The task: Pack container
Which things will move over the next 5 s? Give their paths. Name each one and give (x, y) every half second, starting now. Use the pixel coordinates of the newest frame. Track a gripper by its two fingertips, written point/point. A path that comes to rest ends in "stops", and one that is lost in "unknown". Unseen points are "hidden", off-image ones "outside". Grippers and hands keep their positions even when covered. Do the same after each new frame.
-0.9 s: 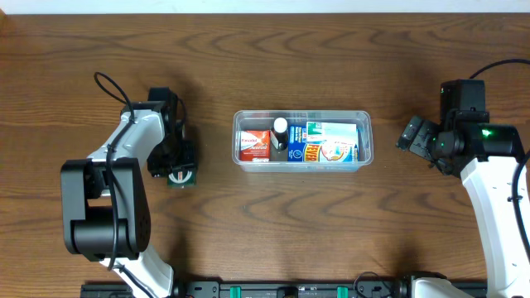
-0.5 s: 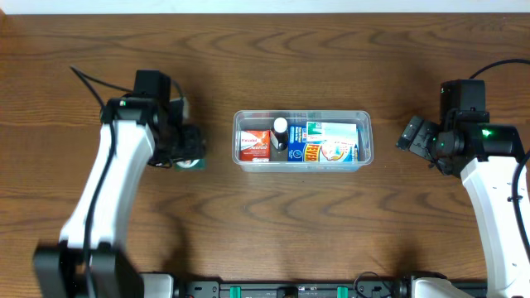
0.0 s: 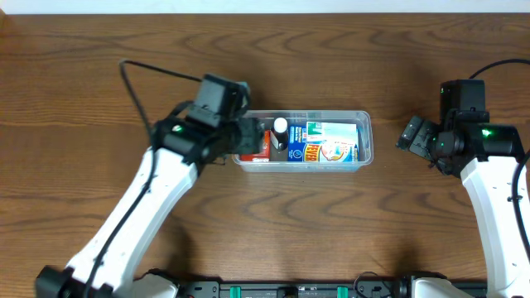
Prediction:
robot's left gripper: (237, 132)/(261, 134) (247, 132)/(272, 133) (235, 125)/(266, 126) (149, 143)/(197, 134) (108, 164)/(160, 148) (108, 164)/(160, 148) (107, 164)/(159, 148) stops
robot's right gripper: (409, 138)/(450, 160) (409, 138)/(450, 160) (409, 138)/(450, 160) (409, 138)/(450, 160) (409, 138)/(450, 160) (419, 135)/(462, 160) (436, 161)/(480, 185) (411, 190)/(449, 209) (407, 190)/(445, 208) stops

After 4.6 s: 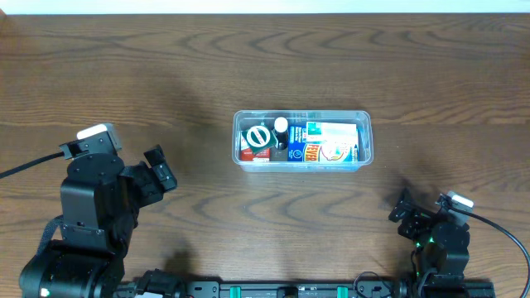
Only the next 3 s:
robot's left gripper: (107, 164)/(159, 148) (104, 158)/(154, 141) (133, 183)/(175, 171) (142, 195)/(181, 184) stops

